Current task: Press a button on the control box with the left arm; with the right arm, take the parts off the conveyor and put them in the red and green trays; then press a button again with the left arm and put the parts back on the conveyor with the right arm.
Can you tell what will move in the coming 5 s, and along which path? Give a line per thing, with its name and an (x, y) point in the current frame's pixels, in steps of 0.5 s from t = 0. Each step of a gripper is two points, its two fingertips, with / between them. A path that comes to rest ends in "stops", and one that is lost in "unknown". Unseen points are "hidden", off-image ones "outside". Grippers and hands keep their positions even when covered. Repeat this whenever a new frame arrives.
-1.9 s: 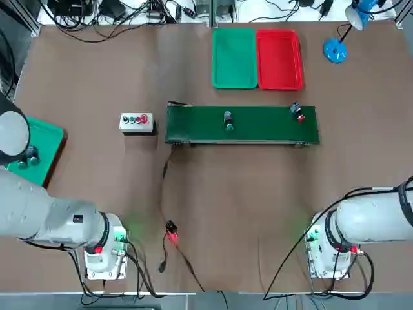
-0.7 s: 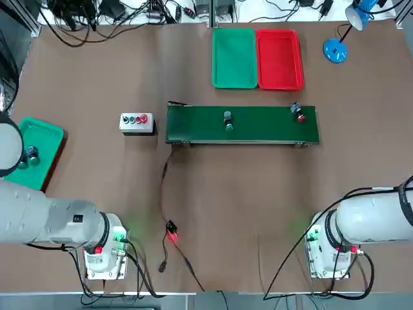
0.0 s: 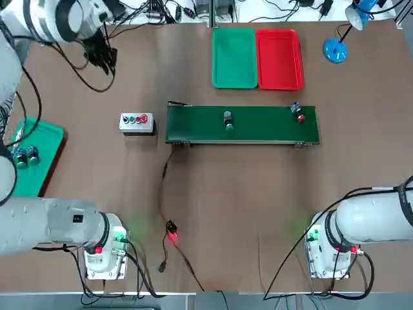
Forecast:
left gripper: (107, 74)/(114, 73) (120, 89)/(123, 89) (126, 104)/(128, 103) (130, 113)/(133, 113) (132, 118)/(135, 118) (134, 121)/(137, 120) (137, 121)/(140, 120) (137, 120)/(139, 119) (132, 116)/(134, 116) (119, 92)/(124, 92) (94, 37)/(105, 36)

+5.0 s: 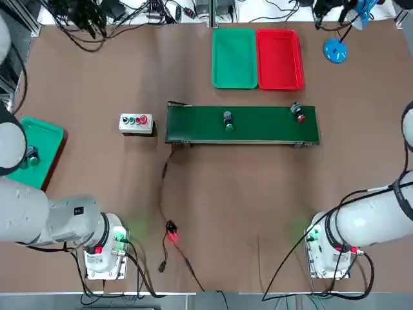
red push-button part: (297, 112) (297, 112) (297, 112) (297, 113) (297, 113) (297, 114) (295, 104) (292, 92) (290, 81) (280, 72) (278, 70)
right gripper: (318, 28)/(340, 23) (309, 56)/(328, 50) (300, 84)/(316, 77) (294, 104)/(308, 96) (293, 109)/(304, 103) (292, 115)/(300, 110) (290, 106)/(297, 101) (288, 93)/(294, 89) (286, 79)/(292, 77) (276, 71)/(282, 69) (275, 69)/(281, 68)

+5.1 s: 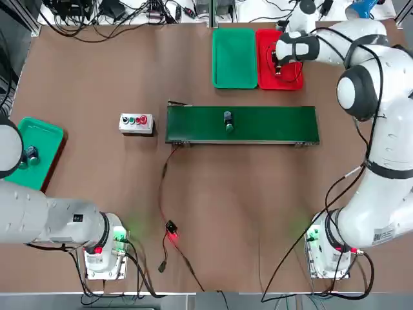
green push-button part: (228, 121) (228, 121) (228, 121) (228, 121) (228, 121) (228, 121) (228, 121) (229, 118) (229, 109) (229, 99) (238, 72)
right gripper: (275, 69)/(281, 68) (274, 69)/(281, 68) (263, 61)/(280, 60) (249, 61)/(267, 61) (230, 92)/(249, 94) (221, 112)/(238, 114) (219, 120)/(235, 121) (224, 117)/(232, 117) (224, 108)/(233, 108) (225, 98)/(233, 98) (234, 71)/(242, 70)

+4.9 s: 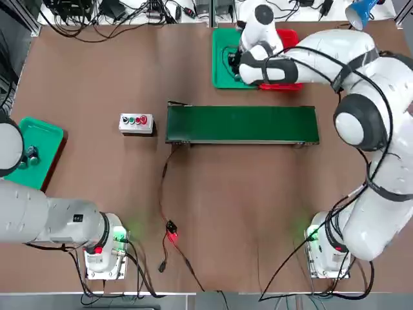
left gripper: outside outside outside outside outside outside outside outside outside (68, 26)/(86, 24) (70, 33)/(79, 32)
right gripper: (234, 72)/(241, 71) (236, 70)/(244, 69) (236, 72)/(244, 72) (234, 71)/(248, 71) (236, 58)/(253, 59) (271, 31)/(289, 32) outside outside outside outside outside

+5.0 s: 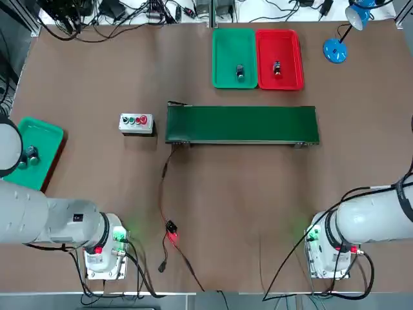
left gripper: (70, 33)/(79, 32) (91, 65)/(97, 63) (113, 96)/(116, 95) (122, 110)/(124, 109) (128, 119)/(131, 118) stops

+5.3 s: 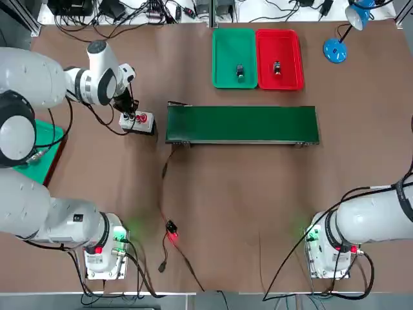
red push-button part: (277, 69) (277, 69) (277, 69) (277, 69) (277, 69) (277, 69) (277, 69) (277, 69) (276, 70) (287, 61) (299, 53)
right gripper: outside outside outside (307, 19)/(327, 19) (281, 44)/(299, 43) (272, 57)/(290, 56) (271, 61)/(287, 61) (270, 67)/(282, 66) (272, 67)/(279, 66) (283, 59)/(290, 57) (294, 50)/(302, 48)

